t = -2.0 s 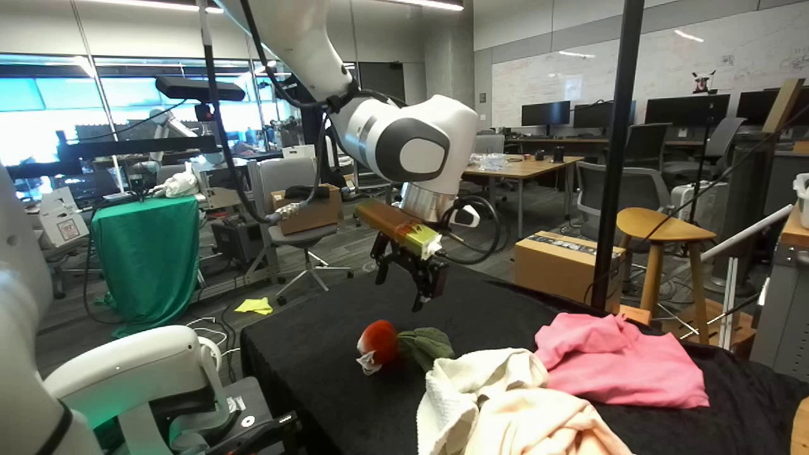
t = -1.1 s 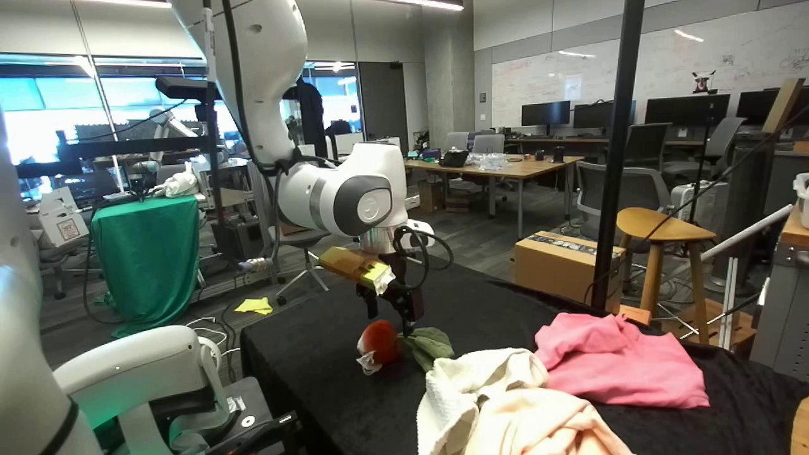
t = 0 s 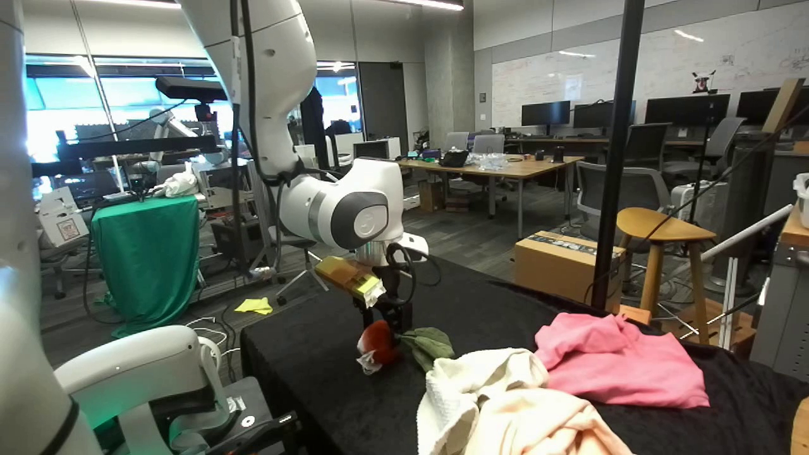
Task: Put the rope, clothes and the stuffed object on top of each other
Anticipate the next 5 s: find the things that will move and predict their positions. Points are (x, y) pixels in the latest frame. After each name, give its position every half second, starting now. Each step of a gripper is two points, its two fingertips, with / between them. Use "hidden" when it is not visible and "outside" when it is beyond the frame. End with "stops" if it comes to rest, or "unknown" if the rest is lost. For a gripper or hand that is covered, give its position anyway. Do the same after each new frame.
red plush radish with green leaves: (402, 346) (404, 344) (430, 342) (458, 340) (482, 341) (486, 362) (483, 374) stops
gripper: (394, 343)/(368, 327) (389, 336)/(380, 330) (399, 321)/(396, 318) (445, 304)/(441, 301) (481, 326)/(477, 322) (489, 363)/(480, 354) (501, 373)/(470, 340) (525, 355)/(482, 321) (547, 294)/(497, 272) (554, 284)/(506, 262) (575, 317)/(526, 290)

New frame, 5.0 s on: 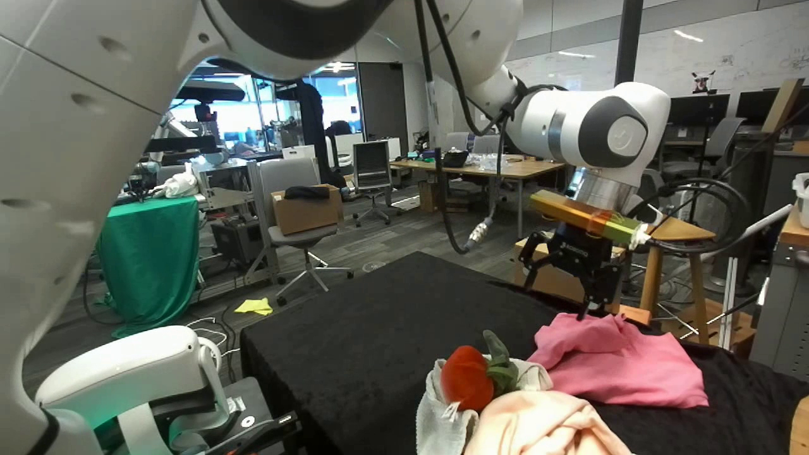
red plush radish with green leaves: (478, 375) (478, 375) (478, 375) (478, 375) (478, 375) (478, 375) (477, 375) (477, 375) (477, 375) (470, 382) (463, 391)
pink cloth: (617, 361) (617, 361) (617, 361) (617, 361) (617, 361) (614, 360) (606, 353) (597, 346) (569, 312) (540, 293) (528, 305)
gripper: (575, 317)/(526, 290) (602, 345)/(551, 315) (622, 342)/(571, 317) (629, 346)/(578, 322) (609, 352)/(561, 327) (586, 350)/(555, 332) (570, 344)/(566, 342) (574, 311)/(570, 309) (567, 263)/(563, 261) (528, 225)/(524, 223) (517, 224)/(513, 221)

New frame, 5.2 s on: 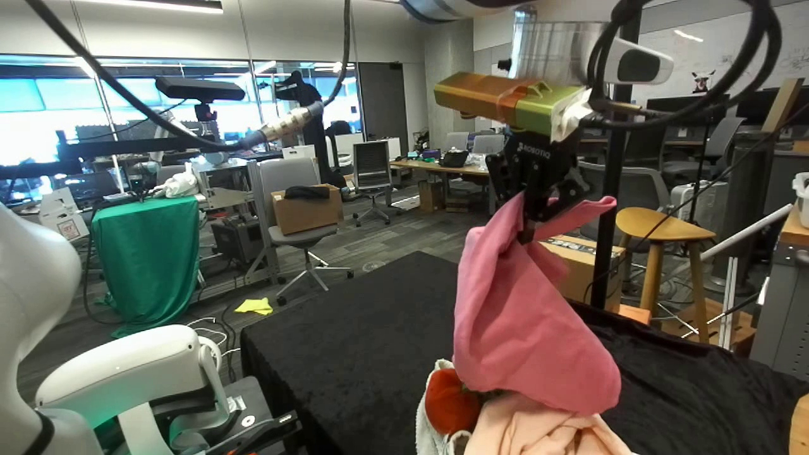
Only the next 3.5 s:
pink cloth: (530, 320) (518, 380) (516, 404) stops
gripper: (522, 241)/(517, 238) (498, 314)/(495, 311) (496, 363)/(493, 359) (498, 385)/(488, 372) (525, 377)/(494, 341) (502, 312)/(464, 278) (437, 250)/(400, 219) (410, 224)/(371, 195)

